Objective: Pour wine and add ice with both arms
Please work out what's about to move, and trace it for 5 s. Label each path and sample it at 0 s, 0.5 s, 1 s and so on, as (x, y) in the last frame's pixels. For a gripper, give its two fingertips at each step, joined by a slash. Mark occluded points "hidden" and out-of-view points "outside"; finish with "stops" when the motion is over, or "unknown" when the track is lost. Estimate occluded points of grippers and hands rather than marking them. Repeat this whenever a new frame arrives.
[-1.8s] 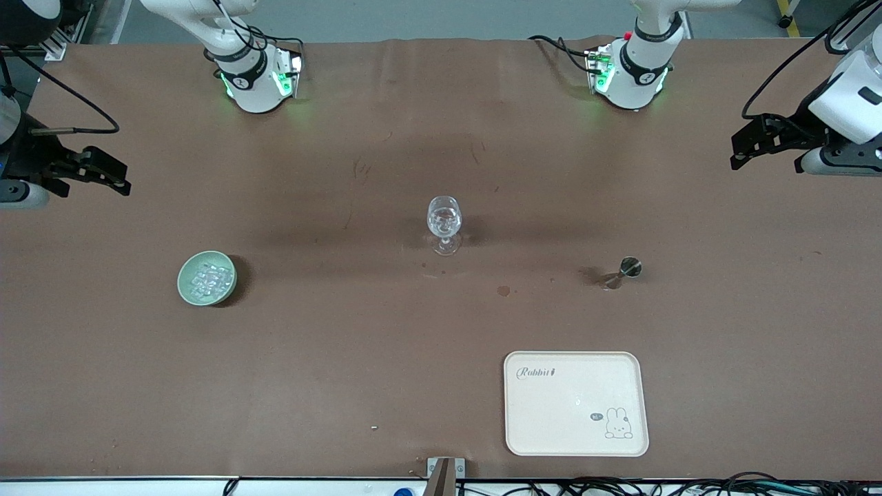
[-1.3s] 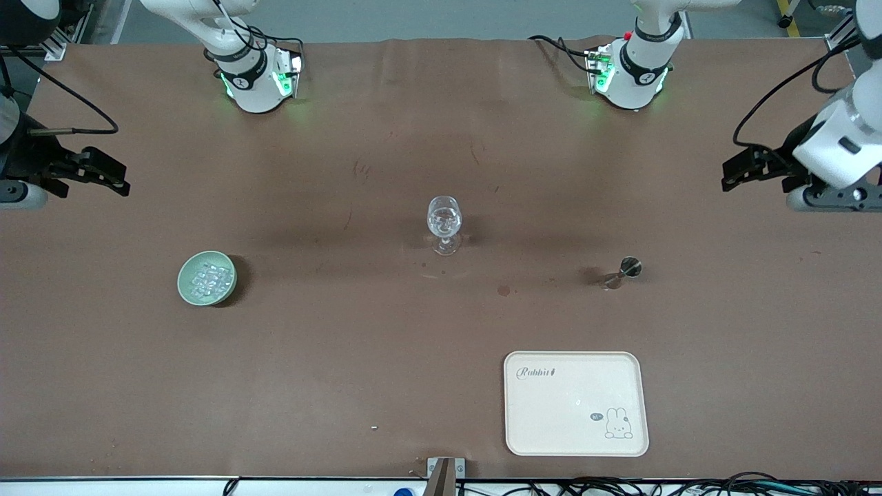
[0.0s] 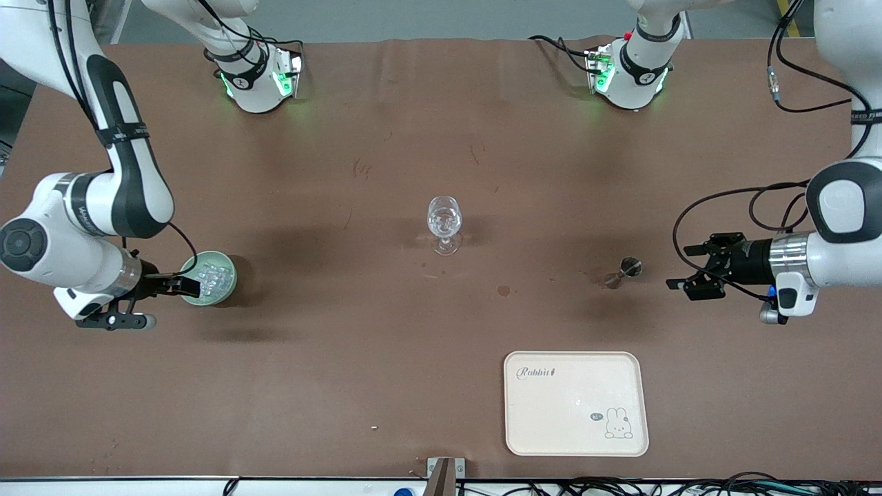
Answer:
clear ice cube: (216, 278) (216, 278) (216, 278) (216, 278) (216, 278) (216, 278) (216, 278) (208, 280) (175, 272) (133, 242) (98, 202)
robot's left gripper: (668, 283)/(684, 253) (667, 296)/(671, 261) (646, 292)/(647, 256) (642, 285)/(643, 250) (635, 286)/(635, 252) (631, 287)/(631, 255) (626, 286)/(626, 257) (624, 288)/(623, 260) (616, 288)/(616, 261) (617, 286)/(617, 264) (616, 281)/(616, 268)
robot's right gripper: (156, 292)/(195, 293) (174, 287)/(211, 288) (180, 283)/(215, 284) (188, 279)/(219, 280) (193, 278)/(220, 278) (200, 278)/(222, 278) (207, 280)/(216, 280) (202, 284)/(212, 284) (167, 275)/(178, 275) (130, 237)/(143, 237) (95, 198)/(110, 198)

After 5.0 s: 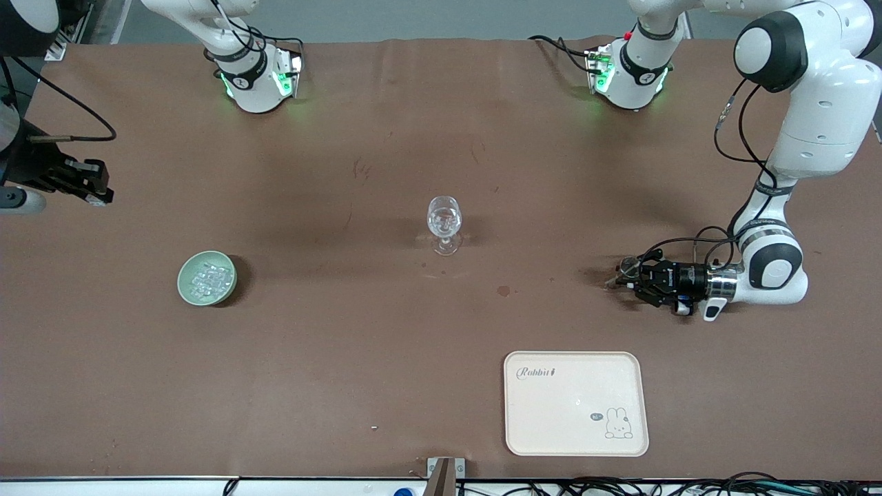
metal jigger: (623, 273) (616, 275) (609, 276) (575, 251) (541, 226) (512, 205) (483, 192) (461, 190) (457, 190) (452, 191) (447, 192)
robot's left gripper: (616, 281)/(616, 268) (616, 283)/(617, 275) (603, 282)/(603, 274) (585, 268)/(587, 259) (552, 240)/(554, 231) (506, 210)/(509, 201) (479, 194)/(482, 185) (462, 189)/(463, 180) (458, 191)/(459, 181) stops

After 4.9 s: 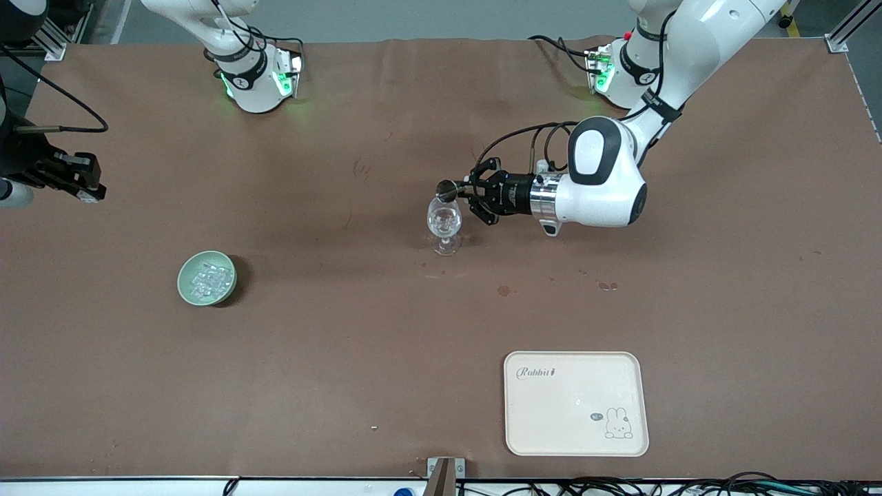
metal jigger: (446, 192) (447, 192) (448, 193) (448, 193) (455, 197) (480, 214) (519, 247) (564, 314) (606, 369) (623, 396) (622, 399)
clear ice cube: (87, 197) (87, 197) (87, 197) (87, 197) (87, 197) (107, 198) (158, 202) hidden hidden hidden hidden
robot's left gripper: (455, 192)/(455, 183) (463, 194)/(462, 184) (463, 193)/(462, 184) (463, 193)/(461, 184) (467, 196)/(465, 187) (472, 201)/(472, 191) (516, 245)/(516, 234) (556, 322)/(555, 311) (605, 383)/(601, 372) (621, 410)/(615, 401) (627, 411)/(621, 403)
robot's right gripper: (87, 194)/(102, 194) (88, 194)/(102, 194) (88, 194)/(103, 194) (88, 194)/(103, 194) (88, 194)/(103, 194) (96, 194)/(111, 194) (146, 196)/(161, 195) (292, 214)/(305, 214) (397, 193)/(409, 193) (441, 190)/(452, 189) (442, 200)/(453, 199)

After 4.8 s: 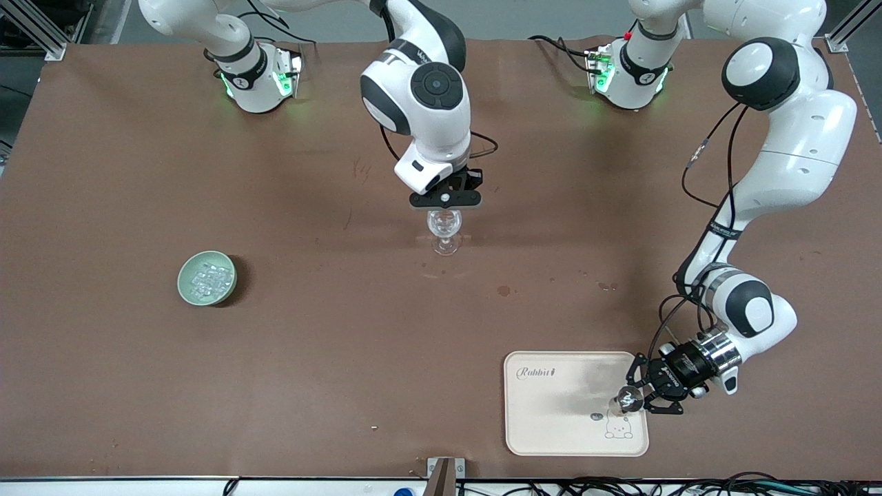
robot's left gripper: (623, 412)/(617, 403) (625, 409)/(619, 400) (612, 403)/(606, 394) (612, 402)/(605, 392) (634, 412)/(616, 384) (671, 411)/(650, 371) (714, 376)/(711, 336) (743, 306)/(763, 270) (733, 234)/(785, 218) (746, 186)/(807, 176) (736, 154)/(795, 149)
robot's right gripper: (444, 197)/(454, 196) (440, 203)/(451, 202) (443, 206)/(454, 205) (438, 204)/(453, 204) (423, 204)/(464, 202) (356, 226)/(402, 229) (209, 244)/(259, 253) (96, 213)/(151, 221) (54, 190)/(112, 196) (34, 161)/(96, 165) (40, 151)/(101, 155)

